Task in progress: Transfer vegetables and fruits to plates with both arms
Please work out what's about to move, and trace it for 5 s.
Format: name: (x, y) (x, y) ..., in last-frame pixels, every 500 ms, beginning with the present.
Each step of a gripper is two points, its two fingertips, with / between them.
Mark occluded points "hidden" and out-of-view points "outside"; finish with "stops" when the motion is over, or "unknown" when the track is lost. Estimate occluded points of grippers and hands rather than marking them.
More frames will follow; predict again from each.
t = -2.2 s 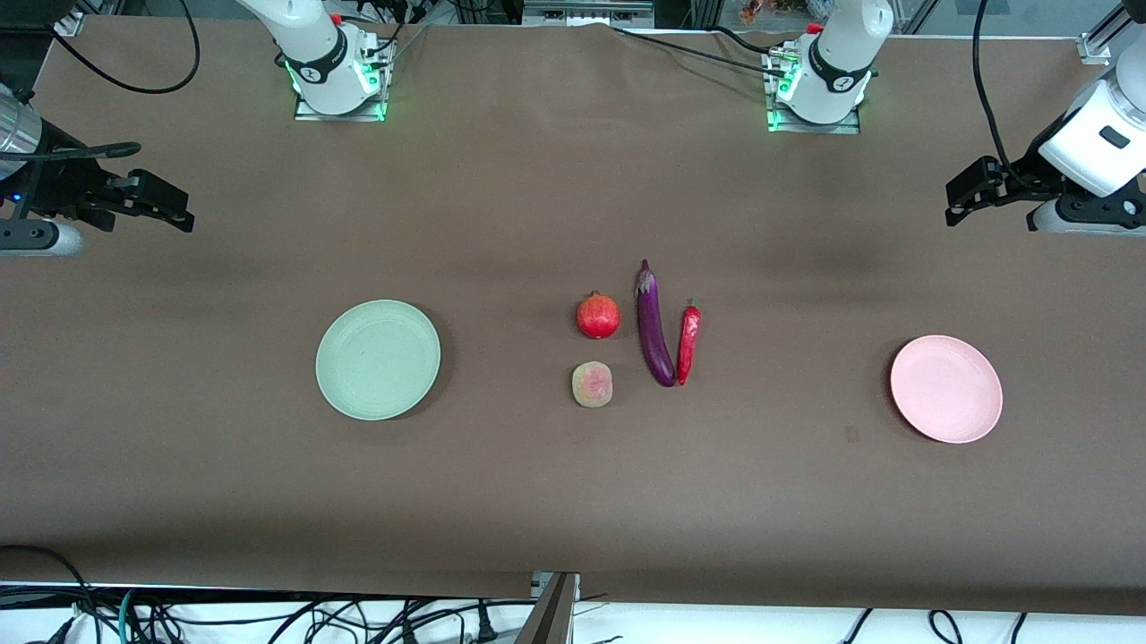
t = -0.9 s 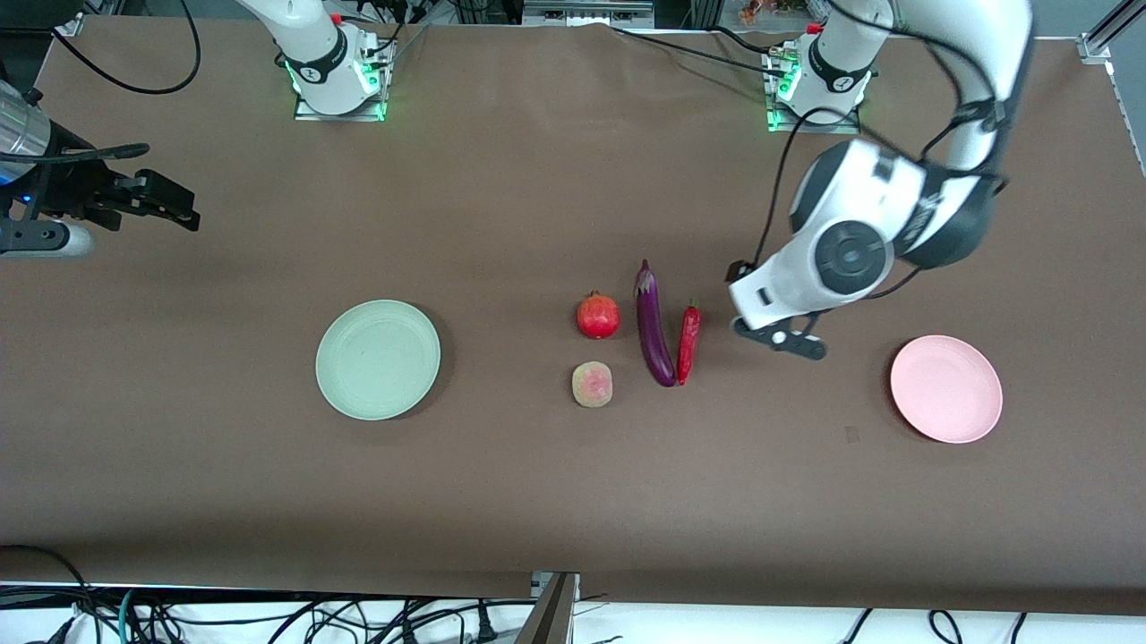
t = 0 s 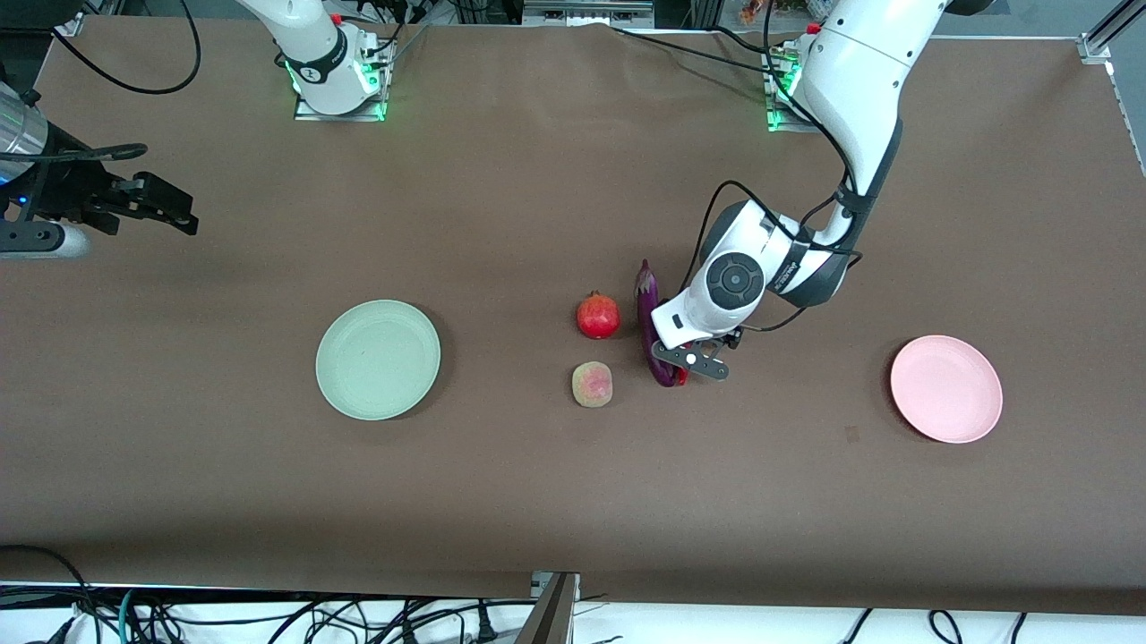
red chili pepper: (688, 342) (688, 342) (698, 342) (773, 348) (915, 366) (929, 380) stops
red pomegranate: (598, 317) (598, 317) (598, 317) (598, 317) (598, 317) (598, 317) (598, 317) (598, 317) (566, 324) (467, 347) (367, 371)
robot's left gripper: (669, 323)/(713, 339) (670, 322)/(711, 338) (684, 329)/(696, 334) (764, 327)/(778, 331) (929, 351)/(943, 359) (931, 368)/(949, 380) (914, 350)/(957, 383) (825, 324)/(873, 352) (735, 310)/(783, 325) (672, 318)/(719, 316) (642, 328)/(685, 324)
robot's right gripper: (120, 228)/(192, 228) (120, 240)/(192, 240) (145, 257)/(215, 257) (243, 308)/(305, 302) (383, 318)/(441, 317) (524, 313)/(574, 318) (558, 303)/(604, 313) (569, 309)/(614, 319) (570, 320)/(610, 328) (472, 341)/(518, 346) (337, 373)/(384, 368)

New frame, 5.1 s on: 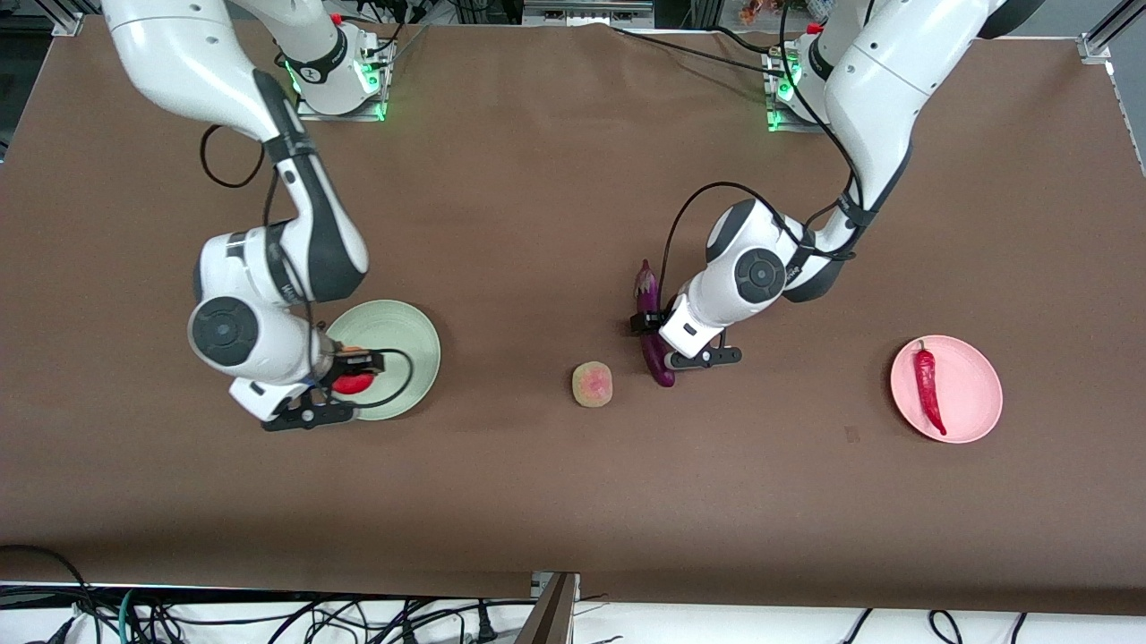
purple eggplant: (654, 327) (736, 328) (817, 329) (901, 338) (981, 373) (961, 377) stops
pale pink peach: (593, 383) (593, 383) (593, 383) (593, 383) (593, 383) (593, 383) (590, 386) (566, 399) (494, 413) (410, 385) (391, 359)
robot's left gripper: (638, 329)/(681, 325) (646, 332)/(664, 330) (726, 320)/(744, 320) (889, 328)/(910, 334) (988, 366)/(1008, 377) (955, 370)/(973, 382) (936, 370)/(982, 402) (945, 354)/(1001, 388) (965, 302)/(1031, 341) (978, 267)/(1057, 289) (969, 233)/(1043, 246)
robot's right gripper: (324, 376)/(370, 371) (334, 386)/(376, 380) (330, 387)/(379, 380) (386, 373)/(436, 376) (507, 358)/(554, 370) (559, 370)/(605, 378) (569, 370)/(615, 375) (559, 387)/(594, 392) (471, 403)/(510, 404) (371, 388)/(410, 383) (370, 356)/(405, 353)

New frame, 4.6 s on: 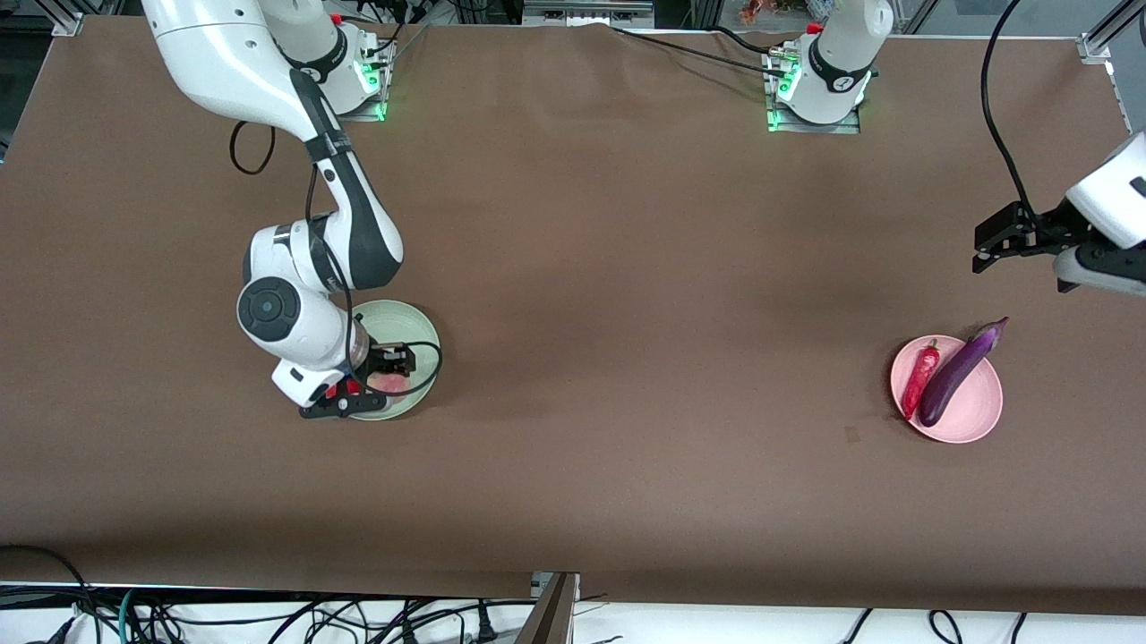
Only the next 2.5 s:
robot's left gripper: (977, 266)/(1055, 282) (973, 228)/(1047, 240) (977, 222)/(1050, 234) (985, 220)/(1061, 232) stops
robot's right gripper: (365, 375)/(403, 371) (368, 355)/(406, 352) (355, 359)/(407, 352) (290, 300)/(351, 291) (201, 240)/(265, 222) (135, 207)/(202, 190)

